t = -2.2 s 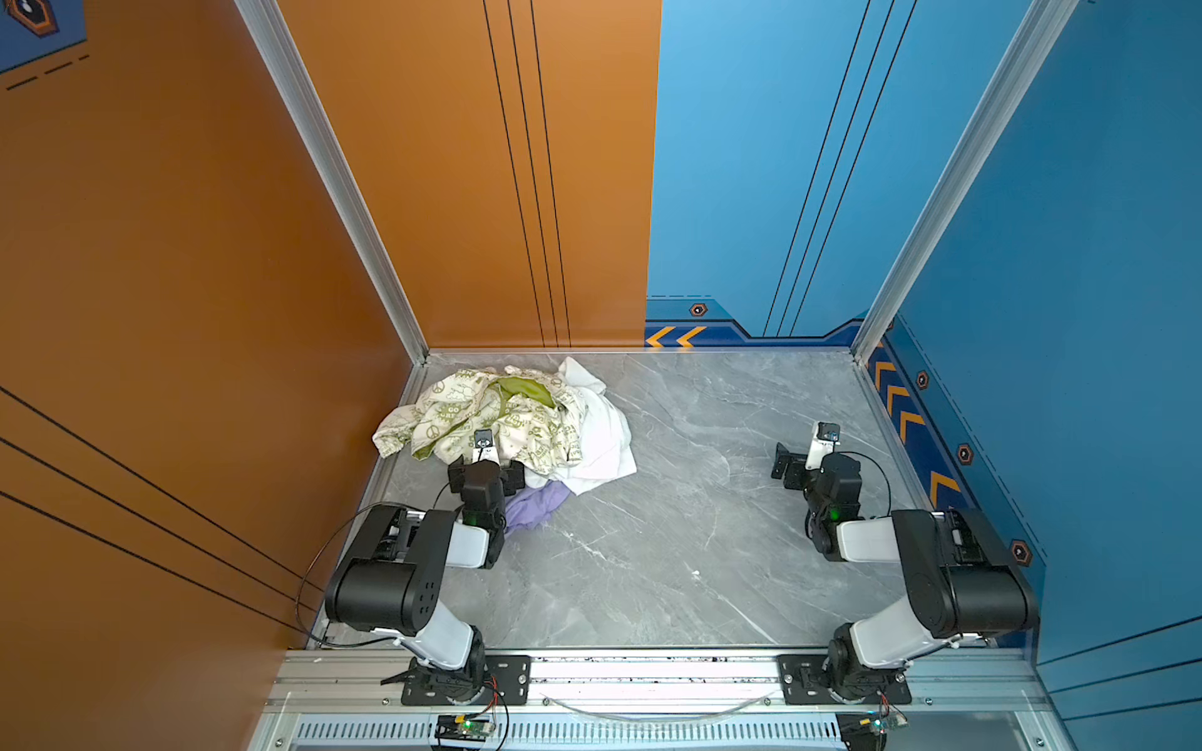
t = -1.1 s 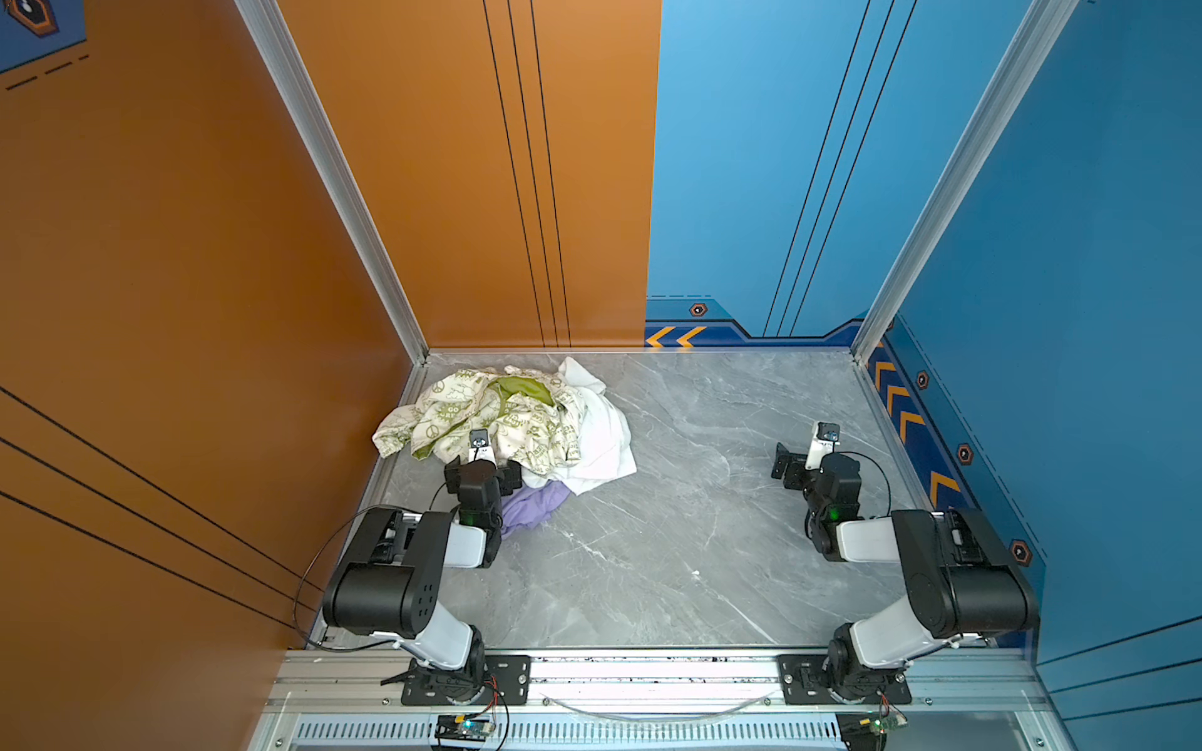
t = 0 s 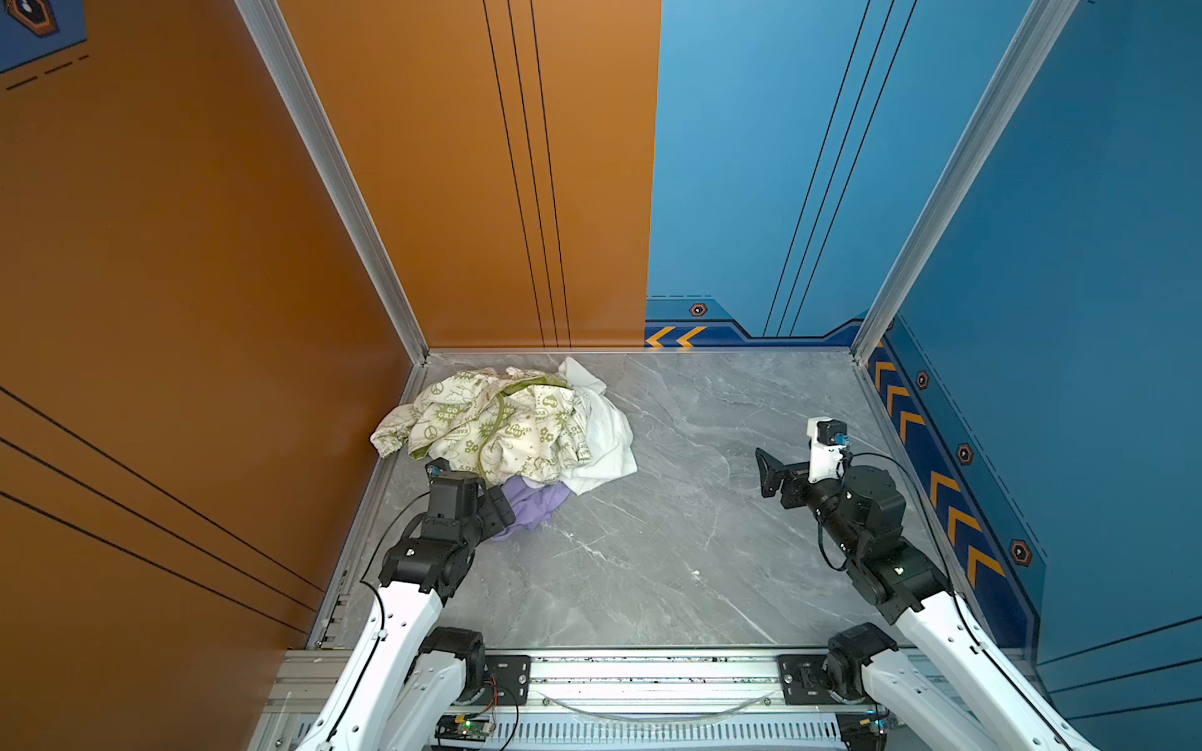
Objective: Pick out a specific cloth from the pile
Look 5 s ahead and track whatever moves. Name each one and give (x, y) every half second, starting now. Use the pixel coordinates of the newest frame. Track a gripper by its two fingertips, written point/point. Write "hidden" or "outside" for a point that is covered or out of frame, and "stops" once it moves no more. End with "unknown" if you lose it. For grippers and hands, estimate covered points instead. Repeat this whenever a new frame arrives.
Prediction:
purple cloth: (522, 492) (522, 492) (522, 492) (521, 486) (515, 469) (503, 441) (492, 404) (545, 389) (587, 472) (610, 509) (614, 509)
white cloth: (588, 434) (588, 434) (588, 434) (586, 436) (586, 452) (589, 476) (588, 486) stops
cream floral cloth: (490, 422) (490, 422) (490, 422) (492, 416) (501, 406) (513, 408) (515, 415) (515, 419) (503, 420) stops
olive green cloth: (524, 391) (524, 391) (524, 391) (524, 391) hidden hidden (530, 454) hidden (518, 469) hidden hidden
left gripper: (470, 496)/(507, 494) (482, 505)/(506, 505) (491, 499)/(504, 499) (489, 470)/(499, 469) (480, 417)/(489, 416) (469, 358)/(478, 358) (453, 295)/(462, 295) (539, 268)/(548, 272) (657, 423)/(665, 421) (652, 457)/(683, 459) (577, 444)/(614, 445)
right gripper: (757, 449)/(800, 456) (731, 460)/(768, 467) (719, 465)/(755, 471) (717, 466)/(752, 471) (716, 464)/(751, 471) (714, 462)/(751, 469) (712, 462)/(751, 469) (717, 454)/(757, 464) (728, 454)/(763, 465) (723, 458)/(758, 468) (676, 478)/(704, 481)

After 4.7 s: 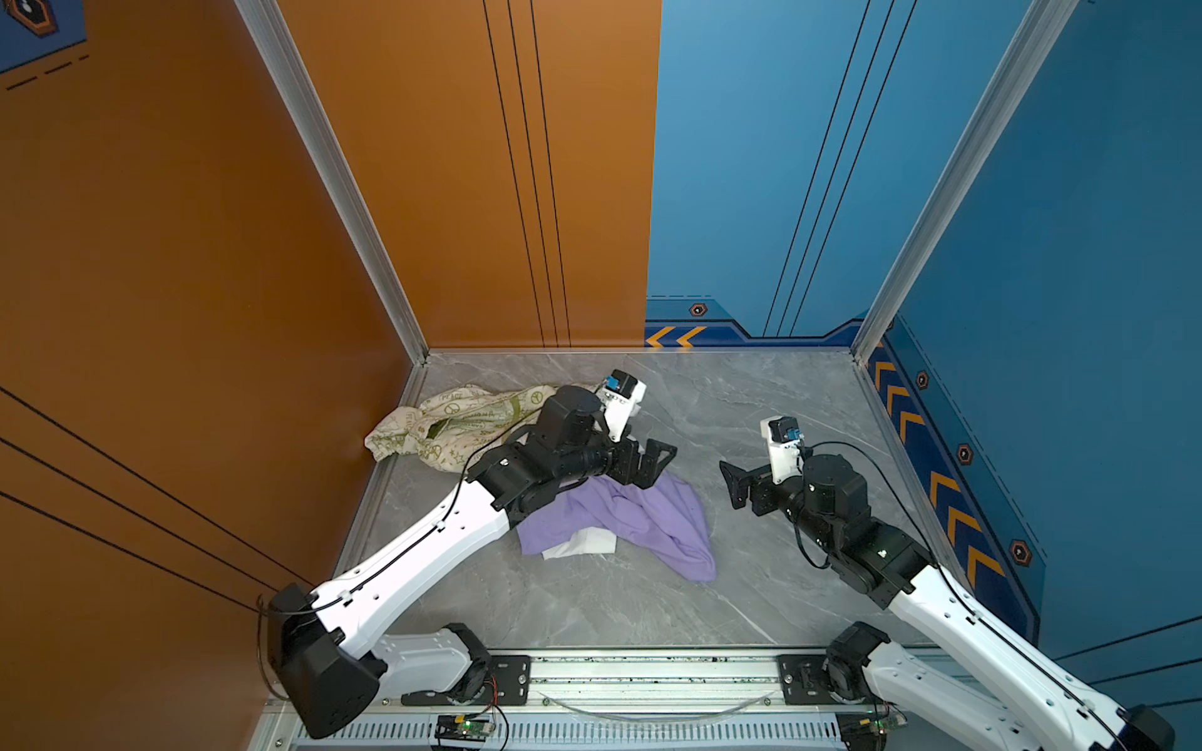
purple cloth: (616, 513) (613, 507) (609, 507) (608, 507) (608, 507) (600, 509) (657, 439) (711, 382) (749, 360) (781, 350) (778, 410)
left gripper: (633, 443)/(676, 449) (549, 445)/(583, 443) (497, 443)/(528, 440) (466, 450)/(491, 446) stops
right gripper: (719, 460)/(755, 469) (654, 486)/(679, 487) (564, 518)/(585, 521) (511, 511)/(531, 519) (500, 514)/(510, 516) (549, 476)/(556, 478) (680, 354)/(687, 357) (778, 260)/(784, 264) (797, 236)/(801, 240) (817, 227)/(821, 233) (843, 318)/(849, 321)

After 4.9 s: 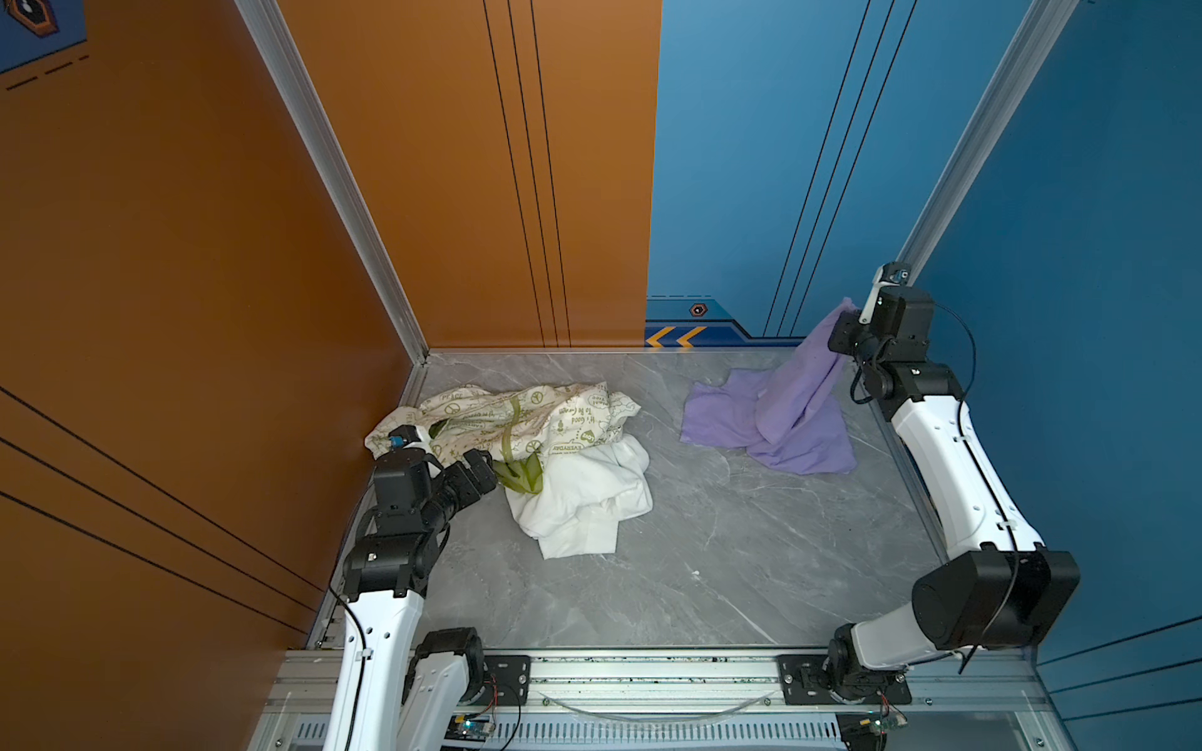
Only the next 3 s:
left gripper: (460, 456)/(486, 452) (460, 456)/(486, 452) (458, 454)/(488, 451) (444, 463)/(487, 459) (433, 469)/(489, 464) (439, 465)/(500, 460) (448, 461)/(510, 459)
right gripper: (841, 314)/(845, 317) (856, 351)/(875, 345) (855, 315)/(883, 323) (817, 389)/(855, 397) (786, 449)/(831, 456) stops

